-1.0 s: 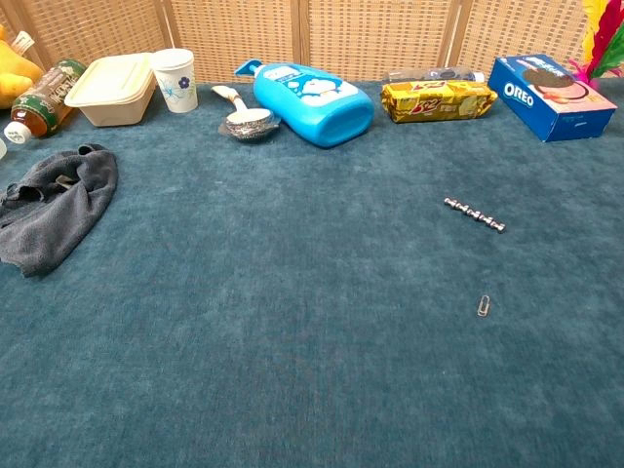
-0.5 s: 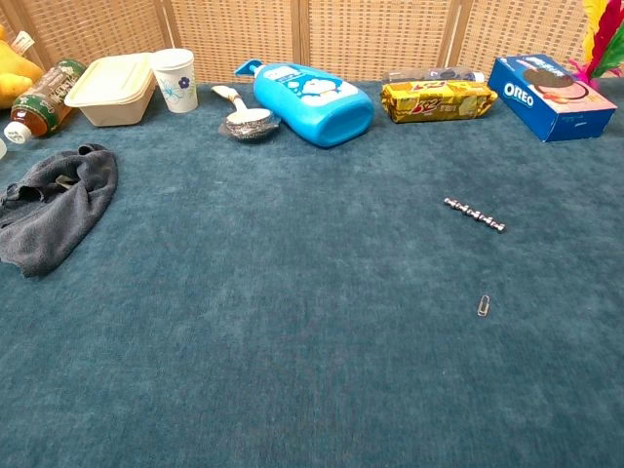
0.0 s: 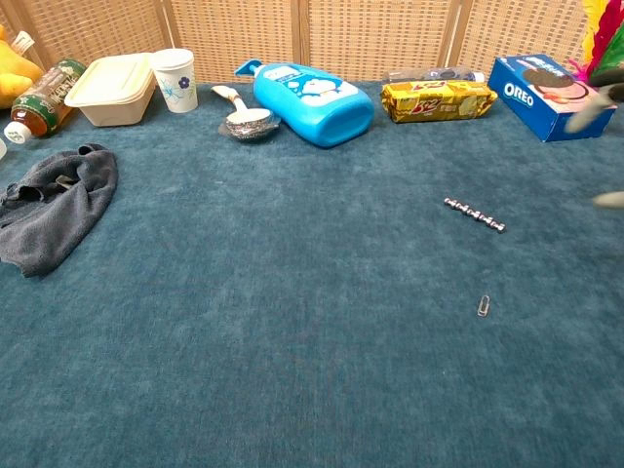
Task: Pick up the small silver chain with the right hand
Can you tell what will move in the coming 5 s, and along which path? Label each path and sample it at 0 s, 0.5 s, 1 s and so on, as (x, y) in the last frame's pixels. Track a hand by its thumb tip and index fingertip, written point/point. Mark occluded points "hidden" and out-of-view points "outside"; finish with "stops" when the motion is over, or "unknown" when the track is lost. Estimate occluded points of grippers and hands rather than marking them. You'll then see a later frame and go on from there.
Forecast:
small silver bead chain: (475, 214) (475, 214) (475, 214) (475, 214) (475, 214) (475, 214) (477, 212) (478, 212) (461, 198) (456, 178) (469, 157)
right robot hand: (595, 201)/(568, 129) (525, 198)/(516, 154) (493, 205)/(493, 176) (463, 203)/(467, 179) (455, 205)/(460, 183) (453, 211)/(459, 189) (459, 211)/(464, 195) (459, 210)/(466, 199) (444, 199)/(450, 188) (440, 176)/(444, 165) (455, 151)/(461, 138)

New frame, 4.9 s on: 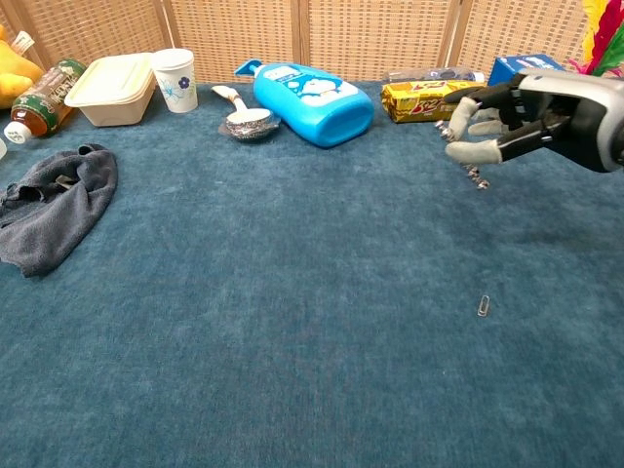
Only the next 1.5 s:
small silver bead chain: (462, 155) (496, 166) (505, 199) (469, 246)
right robot hand: (448, 149)/(453, 137) (486, 160)/(490, 143) (496, 193)/(499, 176) (460, 243)/(460, 227)

